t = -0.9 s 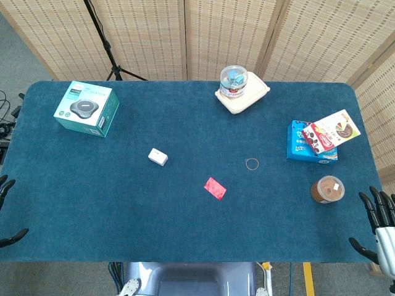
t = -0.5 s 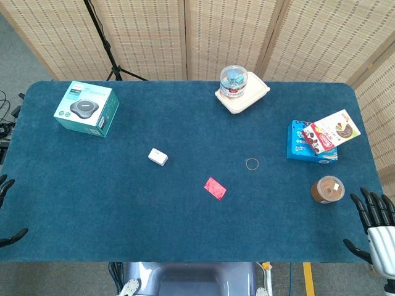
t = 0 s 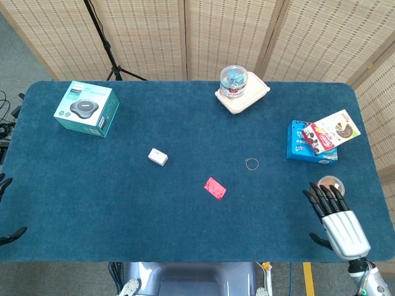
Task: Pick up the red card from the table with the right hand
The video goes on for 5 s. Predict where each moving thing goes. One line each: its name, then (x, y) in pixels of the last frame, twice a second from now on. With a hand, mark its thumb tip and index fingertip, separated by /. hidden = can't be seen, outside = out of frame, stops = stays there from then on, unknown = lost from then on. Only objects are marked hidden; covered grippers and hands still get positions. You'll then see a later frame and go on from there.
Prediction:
right robot hand: (310, 234)/(304, 191) (273, 216)/(254, 178) (237, 209)/(218, 179) (221, 205)/(203, 178) (218, 203)/(200, 177) (218, 203)/(200, 177) (218, 202)/(200, 176) (217, 199)/(203, 174) (217, 197)/(206, 177) (216, 196)/(208, 182) (216, 196)/(210, 185)

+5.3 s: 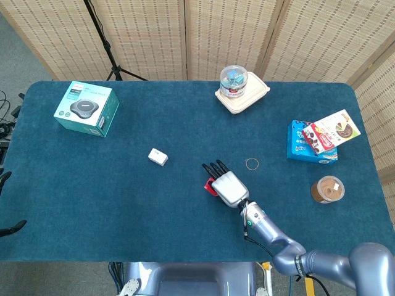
red card: (215, 188) (215, 187) (215, 187) (215, 187) (215, 186) (215, 185) (215, 184) (215, 180) (218, 165) (232, 150) (270, 167)
right robot hand: (215, 195)/(211, 187) (215, 194)/(212, 188) (216, 193)/(213, 189) (216, 193)/(214, 189) (216, 192)/(215, 189) (217, 190)/(215, 187) (218, 187)/(217, 184) (220, 181)/(218, 178) (224, 166)/(222, 163) (239, 149)/(238, 146) (275, 160)/(276, 117)

